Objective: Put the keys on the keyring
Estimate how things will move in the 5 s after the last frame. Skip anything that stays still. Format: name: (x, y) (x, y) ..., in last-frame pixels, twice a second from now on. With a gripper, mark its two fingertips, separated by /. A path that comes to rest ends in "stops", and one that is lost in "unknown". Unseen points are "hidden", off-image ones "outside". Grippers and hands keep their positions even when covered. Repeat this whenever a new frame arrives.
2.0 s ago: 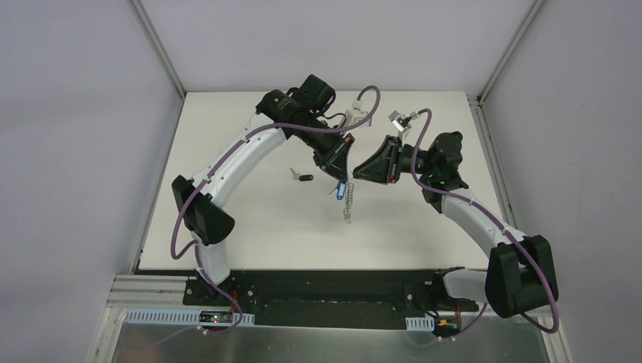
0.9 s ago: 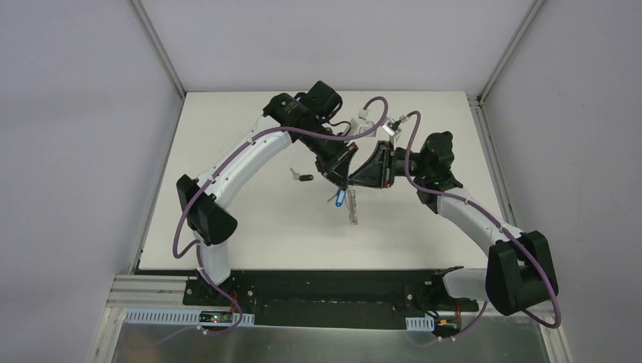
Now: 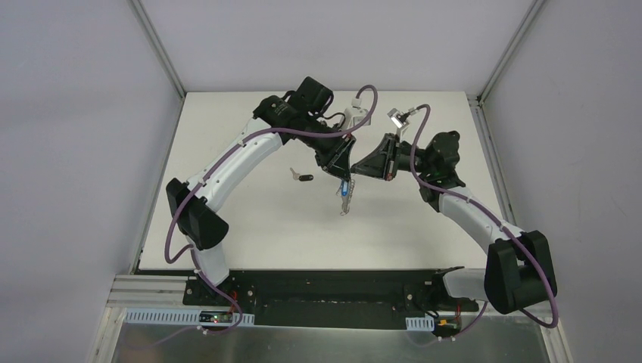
robot's left gripper: (350, 176)/(351, 179) (352, 174)/(352, 175) (345, 185)/(345, 186) (344, 187)/(345, 188) (345, 187)/(345, 188) (345, 185)/(346, 187) (346, 181)/(348, 186) (336, 172)/(339, 183) (343, 167)/(345, 178) (347, 179)/(347, 181) (348, 179)/(349, 183)
robot's right gripper: (351, 167)/(351, 167) (352, 165)/(352, 165) (353, 171)/(353, 168) (347, 181)/(346, 178) (345, 180)/(345, 179) (347, 174)/(347, 174) (348, 167)/(348, 167) stops

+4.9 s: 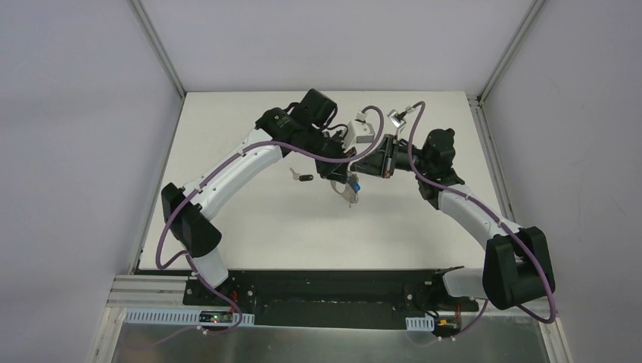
metal keyring plate with small rings: (346, 188) (351, 185) (354, 185) (352, 187) (353, 190) (354, 192) (351, 192) (349, 201) (349, 207) (349, 204) (349, 194)
key with blue tag: (355, 185) hidden (349, 180) (351, 181) (352, 182) (352, 183) (349, 185) (345, 194) (343, 197) (344, 194) (346, 188)
robot's left gripper: (347, 179)/(348, 181) (351, 180)/(352, 186) (338, 172)/(341, 180) (351, 171)/(354, 176) (355, 170)/(357, 172) (356, 174)/(356, 175) (352, 175)/(352, 176) (349, 189)/(350, 190) (348, 189)/(349, 190) (347, 185)/(348, 187) (348, 176)/(349, 179)
robot's right gripper: (350, 166)/(350, 166) (351, 163)/(351, 163) (353, 166)/(353, 166) (354, 168)/(354, 168) (354, 168)/(354, 168) (355, 168)/(355, 168) (355, 169)/(355, 167) (351, 177)/(350, 174) (349, 183)/(348, 181) (348, 181)/(348, 181) (350, 170)/(350, 170)

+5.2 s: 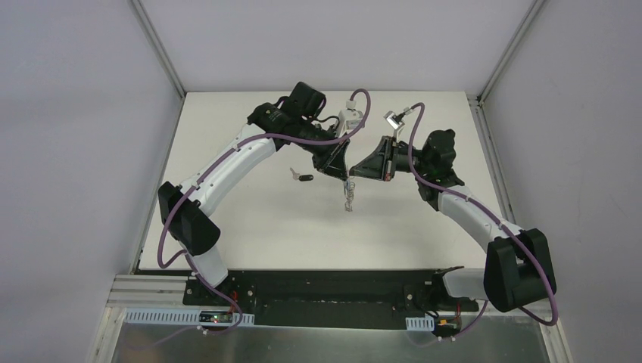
robot's left gripper: (348, 176)/(349, 178) (349, 174)/(350, 176) (350, 172)/(352, 176) (351, 171)/(355, 181) (352, 170)/(361, 184) (345, 168)/(354, 180) (351, 171)/(356, 179) (358, 171)/(359, 173) (360, 172)/(360, 173) (361, 170)/(362, 172) (360, 171)/(366, 179)
robot's right gripper: (350, 170)/(350, 170) (351, 167)/(351, 167) (352, 164)/(352, 164) (353, 163)/(353, 163) (356, 160)/(356, 160) stops

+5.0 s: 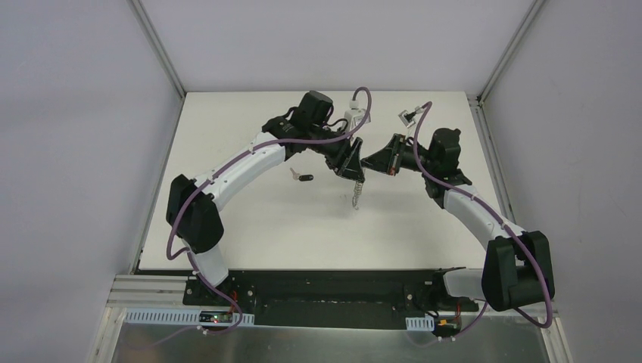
robot's left gripper: (360, 171)/(366, 179) (353, 165)/(357, 176) (356, 167)/(358, 175) (358, 168)/(359, 172) (360, 174)/(360, 177) (360, 174)/(361, 178) (355, 172)/(356, 182) (357, 174)/(357, 188) (359, 184)/(359, 190) (360, 188)/(360, 193) (357, 187)/(357, 195)

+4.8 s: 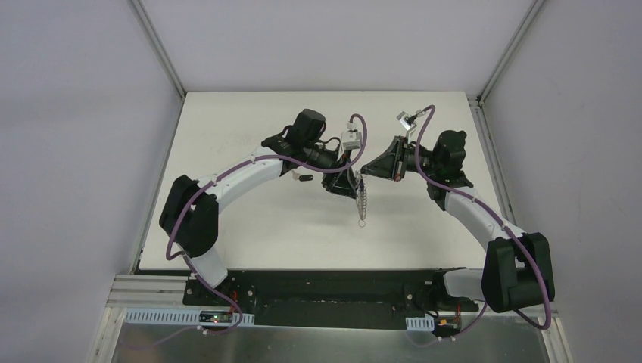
metal keyring plate with small rings: (361, 199) (360, 187) (361, 188) (359, 194) (361, 198) (359, 197) (354, 199) (344, 199) (334, 206) stops
key with blue tag: (357, 185) hidden (355, 187) (356, 188) (357, 190) (353, 194) (341, 200) (324, 204) (304, 217) (297, 225) (297, 222)
robot's left gripper: (359, 186)/(359, 195) (354, 180)/(354, 190) (354, 176)/(354, 187) (359, 183)/(359, 192) (358, 189)/(358, 191) (353, 188)/(353, 189) (343, 200)/(343, 201) (324, 203)/(325, 204) (305, 215)/(305, 216) (295, 222)/(299, 224) (283, 202)/(294, 211)
robot's right gripper: (361, 169)/(361, 169) (361, 170)/(361, 170) (361, 171)/(361, 171) (361, 171)/(361, 171) (361, 172)/(361, 171) (362, 173)/(362, 173) (360, 183)/(361, 181) (366, 176)/(371, 174) (367, 175)/(372, 173) (369, 175)/(374, 173) (374, 175)/(385, 166)

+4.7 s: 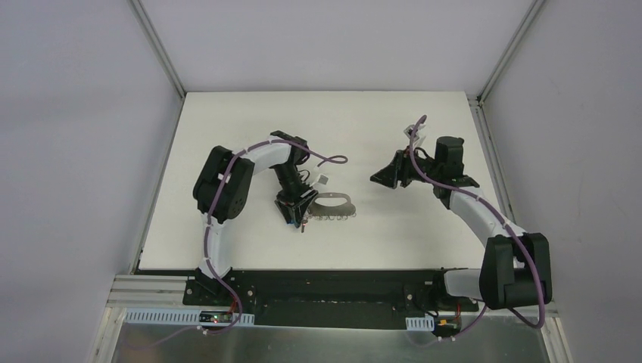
robot's left gripper: (290, 221)/(298, 226) (282, 184)/(294, 195) (264, 182)/(279, 189) (246, 178)/(261, 182) (248, 179)/(263, 182) (248, 178)/(263, 182) (248, 179)/(263, 182) (247, 180)/(262, 183) stops
robot's right gripper: (371, 177)/(379, 173) (374, 178)/(390, 166) (341, 209)/(350, 188) (312, 218)/(317, 201) (308, 220)/(311, 209) (311, 216)/(312, 213) (316, 220)/(317, 216) (319, 223)/(321, 215) (313, 218)/(315, 210) (311, 222)/(312, 216) (311, 220)/(312, 217)

